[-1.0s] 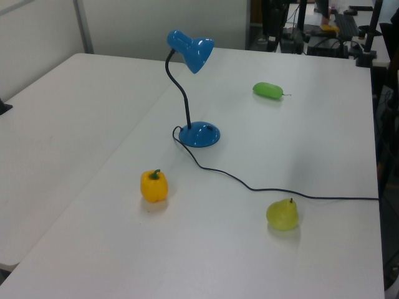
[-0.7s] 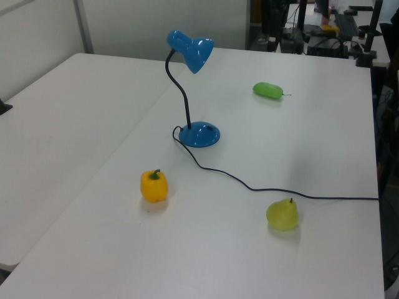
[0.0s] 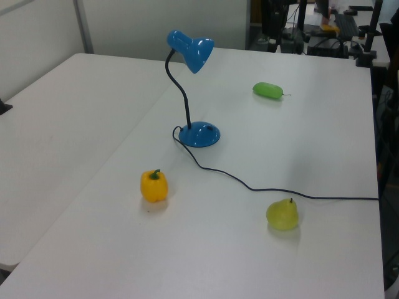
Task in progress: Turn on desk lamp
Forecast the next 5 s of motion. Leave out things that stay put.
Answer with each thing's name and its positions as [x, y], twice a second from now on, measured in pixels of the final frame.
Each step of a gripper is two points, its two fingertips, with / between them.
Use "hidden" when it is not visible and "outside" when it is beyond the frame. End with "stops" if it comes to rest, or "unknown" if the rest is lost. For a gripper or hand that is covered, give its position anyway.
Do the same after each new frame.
black robot gripper: [271, 51]/[272, 49] [273, 51]/[274, 49] [273, 53]/[274, 52] [273, 64]/[275, 61] [261, 80]/[262, 78] [239, 98]/[240, 96] [222, 111]/[224, 109] [215, 119]/[216, 117] [210, 125]/[211, 122] stops

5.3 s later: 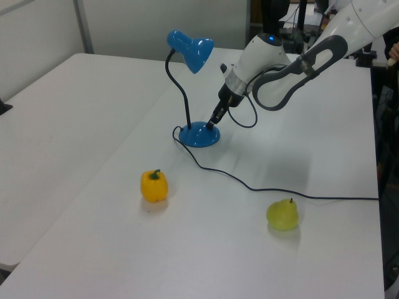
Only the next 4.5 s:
black robot gripper: [209, 128]/[210, 126] [208, 127]/[209, 125] [207, 127]/[209, 125] [207, 127]/[208, 125] [207, 128]/[208, 126] [216, 130]/[217, 128] [243, 125]/[244, 123] [270, 103]/[271, 100] [280, 66]/[281, 64] [275, 52]/[276, 50]

